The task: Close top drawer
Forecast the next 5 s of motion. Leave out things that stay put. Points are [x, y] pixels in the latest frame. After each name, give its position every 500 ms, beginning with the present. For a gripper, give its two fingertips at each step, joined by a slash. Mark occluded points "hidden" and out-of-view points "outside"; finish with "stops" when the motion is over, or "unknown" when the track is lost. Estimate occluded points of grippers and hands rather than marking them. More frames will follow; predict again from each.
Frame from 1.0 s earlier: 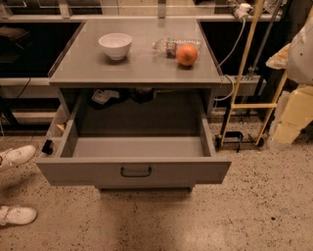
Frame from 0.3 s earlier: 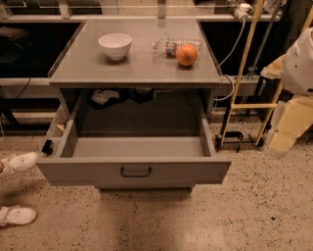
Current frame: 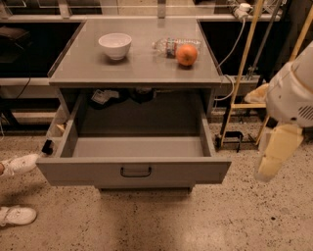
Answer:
robot gripper: [261, 179]/[246, 99] [227, 196]/[211, 126] [213, 204]/[200, 139] [208, 207]/[200, 146] [204, 218]/[200, 156] [199, 234]/[200, 169] [192, 219]/[204, 159] [193, 208]/[212, 147] [201, 223]/[218, 161] [199, 240]/[211, 170] [188, 237]/[200, 170]

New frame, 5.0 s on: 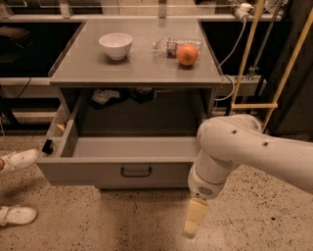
gray top drawer: [135, 139] [135, 139] [135, 137] [136, 131] [137, 121] [136, 114] [137, 112] [137, 109] stops
robot gripper: [188, 237]/[200, 170] [188, 238]/[199, 171] [177, 227]/[191, 163] [161, 209]/[178, 150] [143, 185]/[161, 131] [131, 169]/[149, 117] [129, 160]/[148, 110] [128, 150]/[147, 101] [127, 144]/[146, 97] [119, 149]/[142, 99] [111, 154]/[138, 101]

